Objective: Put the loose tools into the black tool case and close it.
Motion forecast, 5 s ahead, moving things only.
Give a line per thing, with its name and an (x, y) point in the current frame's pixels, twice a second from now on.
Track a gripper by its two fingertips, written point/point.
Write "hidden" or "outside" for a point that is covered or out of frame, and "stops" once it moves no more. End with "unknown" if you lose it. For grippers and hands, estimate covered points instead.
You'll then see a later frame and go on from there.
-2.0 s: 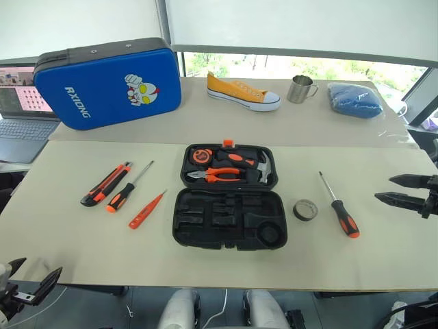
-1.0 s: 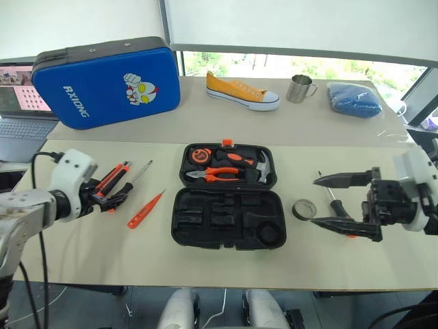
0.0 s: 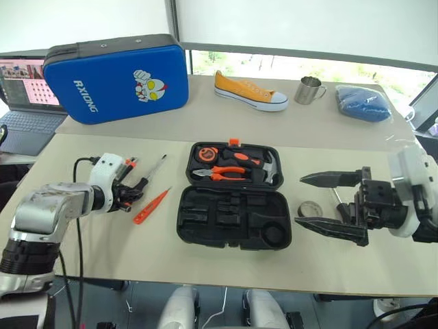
black and orange screwdriver: (141, 184) (200, 160) (230, 195) (234, 200) (226, 193) (226, 193) (226, 193) (228, 194) (227, 194) (222, 194) (222, 194)
black and orange screwdriver: (344, 209) (346, 210) (344, 209) (346, 210) (346, 210) (346, 210) (347, 210) (348, 211) (347, 210) (343, 208) (335, 207)
left gripper: (138, 190)/(143, 195) (186, 164)/(185, 173) (214, 192)/(211, 199) (215, 196)/(211, 204) (211, 188)/(208, 195) (216, 188)/(214, 193) (220, 188)/(218, 192) (223, 182)/(221, 190) (222, 149)/(221, 176) (227, 150)/(227, 191) (229, 150)/(226, 189)
right gripper: (300, 180)/(294, 219) (301, 193)/(292, 227) (307, 196)/(294, 228) (309, 195)/(294, 227) (307, 194)/(293, 226) (307, 194)/(293, 226) (309, 196)/(294, 226) (328, 203)/(309, 228) (397, 233)/(365, 242) (389, 217)/(360, 226) (352, 213)/(331, 217)

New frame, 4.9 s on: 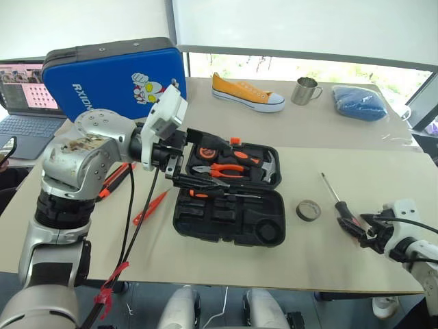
black and orange screwdriver: (343, 208) (303, 203) (263, 197) (245, 200) (242, 203) stops
left gripper: (233, 148)/(230, 186) (216, 159)/(212, 197) (198, 170)/(194, 208) (192, 172)/(189, 210) (194, 170)/(192, 210) (194, 169)/(192, 208) (194, 169)/(192, 208) (178, 175)/(182, 210) (156, 189)/(162, 214) (150, 200)/(157, 215) (145, 212)/(152, 216)
right gripper: (360, 215)/(337, 219) (320, 205)/(306, 212) (280, 194)/(275, 206) (261, 196)/(260, 208) (260, 181)/(247, 204) (247, 191)/(241, 200) (238, 196)/(235, 201) (243, 172)/(242, 176) (250, 168)/(247, 180) (251, 173)/(245, 199) (252, 178)/(243, 219)

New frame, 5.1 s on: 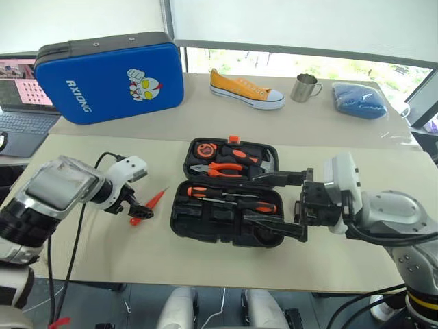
orange voltage tester pen: (147, 208) (149, 207) (131, 196) (190, 183) (207, 202) (210, 204) stops
left gripper: (146, 210)/(153, 215) (144, 205)/(149, 211) (126, 196)/(131, 201) (184, 178)/(183, 187) (203, 196)/(201, 204) (206, 200)/(203, 208) (206, 195)/(204, 206) (214, 170)/(214, 190) (212, 194)/(210, 200) (213, 201)/(211, 204) (212, 204)/(210, 207)
right gripper: (252, 179)/(243, 218) (249, 181)/(240, 220) (259, 190)/(252, 230) (270, 205)/(261, 243) (270, 204)/(258, 241) (271, 200)/(257, 237) stops

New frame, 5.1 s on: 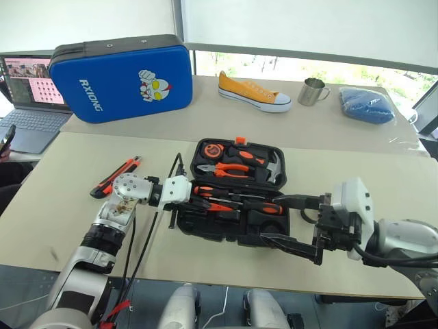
orange and black utility knife: (116, 177) (117, 178) (111, 180) (109, 182) (115, 178) (107, 180) (147, 173) (194, 177) (220, 221) (222, 224) (220, 226)
left gripper: (212, 204)/(210, 208) (213, 202)/(211, 206) (202, 200)/(199, 204) (94, 193)/(109, 218) (64, 174)/(88, 193) (101, 185)/(113, 193) (139, 174)/(144, 186) (181, 174)/(181, 189) (203, 219)/(201, 230) (207, 217)/(204, 230) (209, 200)/(204, 226)
right gripper: (272, 199)/(259, 235) (271, 198)/(259, 233) (269, 195)/(258, 231) (252, 185)/(246, 223) (245, 188)/(244, 226) (244, 195)/(239, 236) (252, 200)/(245, 239) (261, 206)/(253, 245) (263, 210)/(253, 250) (262, 208)/(250, 246) (262, 207)/(249, 244)

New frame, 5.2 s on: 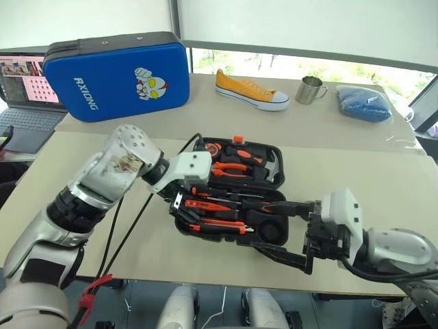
left gripper: (210, 194)/(203, 224) (212, 215)/(208, 226) (214, 225)/(211, 230) (214, 221)/(211, 227) (214, 218)/(212, 223) (216, 214)/(213, 219) (212, 218)/(209, 223) (208, 223)/(205, 228) (196, 185)/(197, 207) (183, 168)/(186, 200) (188, 171)/(188, 209)
right gripper: (263, 207)/(249, 243) (266, 209)/(254, 246) (268, 212)/(256, 249) (268, 213)/(256, 249) (269, 212)/(257, 248) (268, 211)/(255, 248) (266, 208)/(253, 246) (264, 206)/(251, 243) (310, 219)/(292, 244) (359, 214)/(340, 239) (342, 204)/(330, 231)

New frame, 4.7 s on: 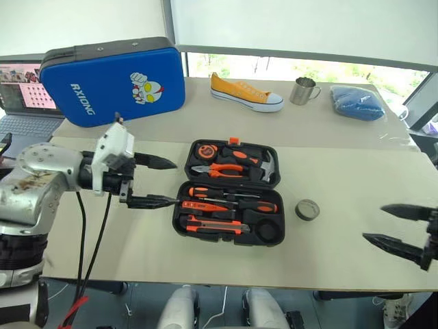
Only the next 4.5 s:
black and orange screwdriver: (224, 194) (224, 194) (224, 194) (224, 194) (224, 194) (224, 195) (225, 195) (225, 199) (225, 210) (225, 220)
black and orange screwdriver: (241, 204) (241, 204) (241, 204) (241, 204) (241, 204) (241, 204) (242, 206) (243, 210) (244, 220) (245, 230)
orange voltage tester pen: (207, 206) (207, 206) (207, 206) (207, 206) (207, 206) (208, 207) (209, 208) (209, 213) (209, 225) (209, 237)
orange and black utility knife: (215, 225) (216, 225) (215, 225) (215, 225) (216, 225) (216, 226) (216, 227) (217, 232) (219, 246) (220, 260)
roll of black tape: (307, 210) (309, 210) (311, 208) (297, 203) (274, 226) (270, 230) (270, 234) (272, 239) (276, 249) (281, 259)
black tool case: (231, 193) (231, 193) (231, 193) (231, 193) (231, 193) (231, 194) (232, 195) (233, 199) (234, 209) (235, 219)
left gripper: (177, 167)/(180, 201) (195, 173)/(193, 215) (198, 174)/(195, 216) (202, 180)/(198, 222) (207, 184)/(202, 225) (208, 181)/(204, 221) (189, 180)/(188, 205) (167, 193)/(168, 198) (172, 213)/(172, 218) (178, 232)/(177, 237)
right gripper: (381, 208)/(362, 234) (316, 202)/(309, 228) (307, 211)/(300, 221) (294, 206)/(289, 212) (271, 230)/(266, 238) (267, 220)/(263, 238) (283, 201)/(280, 223) (302, 208)/(304, 211) (297, 221)/(299, 226) (293, 235)/(294, 241)

